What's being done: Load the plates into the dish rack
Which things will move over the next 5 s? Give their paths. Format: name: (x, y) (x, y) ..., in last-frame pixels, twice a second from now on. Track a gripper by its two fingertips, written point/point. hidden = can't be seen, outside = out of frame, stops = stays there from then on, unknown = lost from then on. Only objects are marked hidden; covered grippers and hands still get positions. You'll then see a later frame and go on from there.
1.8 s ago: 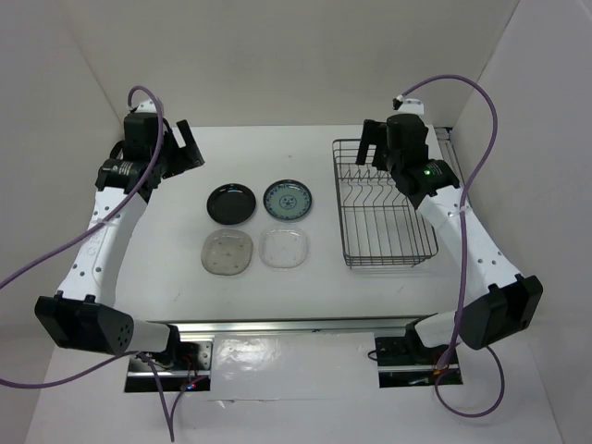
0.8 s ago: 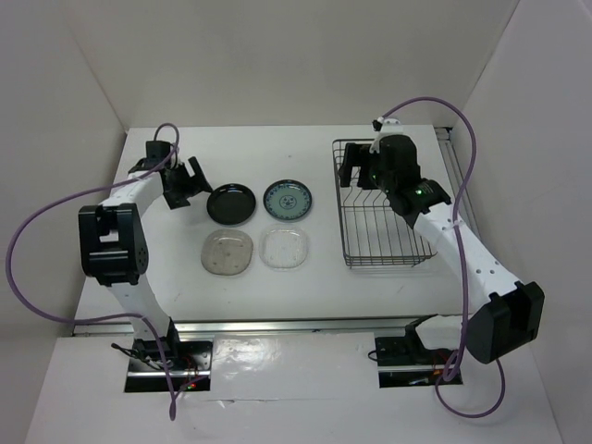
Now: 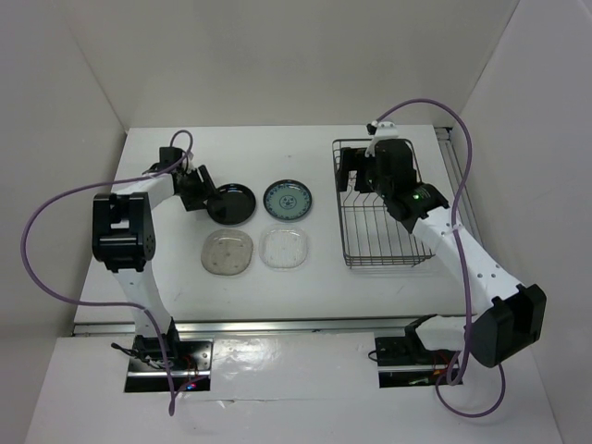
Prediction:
black round plate: (231, 203) (238, 199) (243, 178) (253, 172) (264, 180) (269, 183) (314, 173) (364, 161) (365, 167) (363, 173) (356, 180)
robot's left gripper: (206, 207)/(222, 198) (215, 202)/(215, 202) (205, 175)/(205, 175) (231, 174)/(231, 174) (243, 177)/(243, 177) (244, 180)/(245, 179) (219, 181)/(240, 173) (214, 186)/(235, 176) (214, 186)/(236, 176) (215, 186)/(237, 177) (223, 192)/(243, 183)
robot's right gripper: (337, 174)/(369, 172) (338, 175)/(370, 172) (323, 182)/(353, 176) (291, 182)/(311, 173) (279, 181)/(295, 172) (283, 173)/(284, 173) (352, 144)/(353, 144) (385, 153)/(386, 153) (388, 162)/(389, 163) (381, 165)/(382, 165) (362, 169)/(384, 170)

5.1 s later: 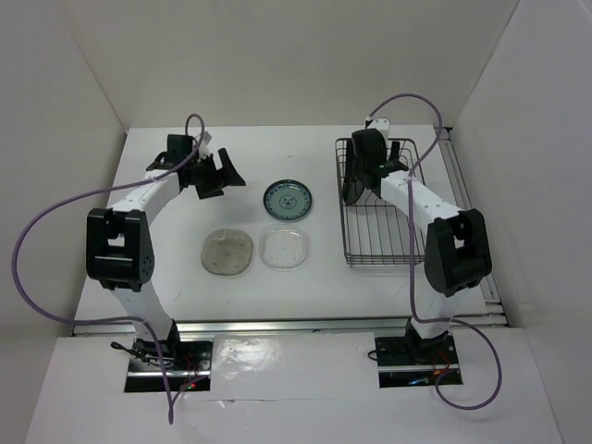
blue patterned plate: (288, 200) (288, 200) (290, 199) (291, 198) (294, 196) (276, 176) (286, 179) (291, 177) (352, 148) (386, 144) (385, 159)
robot's left gripper: (224, 193)/(245, 183) (252, 189)/(274, 185) (253, 197)/(273, 194) (259, 197)/(275, 195) (272, 193)/(272, 193) (256, 175)/(256, 175) (266, 166)/(266, 166) (269, 168)/(269, 168) (242, 158)/(265, 155) (235, 160)/(260, 157) (236, 160)/(261, 157)
robot's right gripper: (357, 167)/(386, 169) (354, 150)/(387, 153) (341, 151)/(375, 153) (334, 160)/(367, 160) (333, 164)/(365, 164) (322, 169)/(353, 164) (309, 168)/(332, 162) (303, 169)/(303, 169) (358, 141)/(360, 141) (407, 140)/(409, 140) (399, 155)/(401, 155)

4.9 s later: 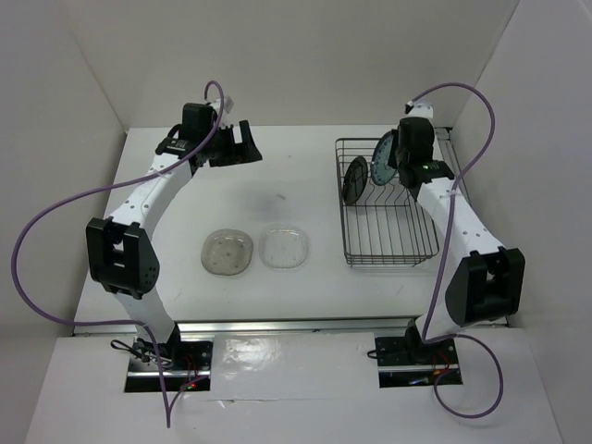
blue patterned plate: (386, 157) (381, 166) (376, 170) (368, 177) (365, 180) (365, 180) (365, 180) (365, 180) hidden (365, 180) (365, 180)
smoky translucent plate: (227, 252) (227, 252) (227, 252) (227, 252) (227, 252) (227, 252) (227, 252) (232, 246) (239, 229) (249, 216) (259, 223)
robot's left gripper: (236, 160)/(261, 157) (237, 160)/(261, 157) (235, 161)/(260, 158) (225, 163)/(252, 160) (185, 211)/(215, 200) (186, 257)/(213, 245) (190, 276)/(211, 265) (194, 270)/(204, 264) (202, 248)/(202, 248) (220, 217)/(220, 217) (229, 222)/(229, 222)
robot's right gripper: (399, 153)/(401, 153) (394, 163)/(396, 163) (385, 164)/(392, 165) (378, 158)/(401, 160) (382, 132)/(416, 137) (325, 166)/(353, 159) (305, 178)/(332, 167) (308, 174)/(335, 162) (301, 179)/(326, 165) (268, 211)/(283, 193) (258, 218)/(272, 200)

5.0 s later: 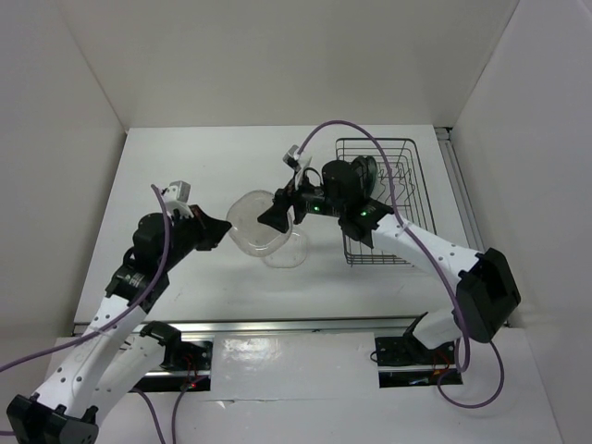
smoky translucent plate: (259, 223) (263, 214) (391, 136) (399, 150) (391, 159) (384, 170) (379, 179) stops
clear glass plate: (283, 248) (283, 248) (283, 248) (283, 248) (283, 248) (283, 248) (283, 248) (283, 248) (283, 248) (286, 244) (275, 228)
robot's left gripper: (229, 222)/(229, 222) (213, 225)/(237, 221) (216, 231)/(241, 225) (220, 232)/(244, 226) (219, 232)/(243, 226) (219, 233)/(243, 227) (219, 233)/(243, 228) (232, 242)/(255, 235) (244, 241)/(268, 236) (260, 241)/(272, 238) (251, 226)/(251, 226)
robot's right gripper: (258, 218)/(272, 200) (268, 207)/(270, 205) (399, 133)/(402, 133) (411, 147)/(414, 148) (400, 156)/(402, 156) (396, 163)/(399, 164) (389, 165)/(406, 167) (397, 144)/(429, 152) (367, 153)/(400, 157) (362, 157)/(394, 160) (332, 167)/(360, 162)

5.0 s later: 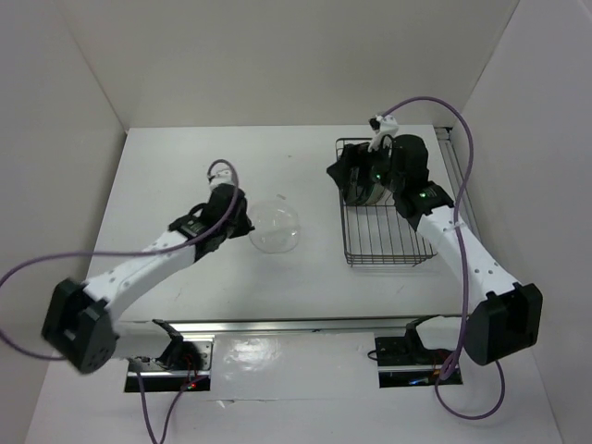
clear glass plate: (274, 228) (280, 211) (282, 211) (350, 177) (417, 144) (404, 160) (398, 169) (392, 177) (387, 181) stops
robot's left gripper: (250, 222)/(250, 222) (255, 204)/(255, 204) (256, 204)/(256, 204) (241, 208)/(265, 204) (244, 211)/(268, 208) (248, 213)/(271, 210) (248, 215)/(271, 212) (248, 215)/(271, 212) (248, 215)/(271, 212) (248, 215)/(271, 212) (225, 183)/(257, 179)
robot's right gripper: (327, 169)/(354, 162) (292, 207)/(311, 191) (293, 208)/(301, 202) (345, 165)/(346, 165) (434, 151)/(436, 151) (421, 165)/(423, 165) (413, 170)/(415, 170) (402, 169)/(422, 175) (399, 162)/(422, 168) (390, 151)/(419, 159) (383, 148)/(420, 154)

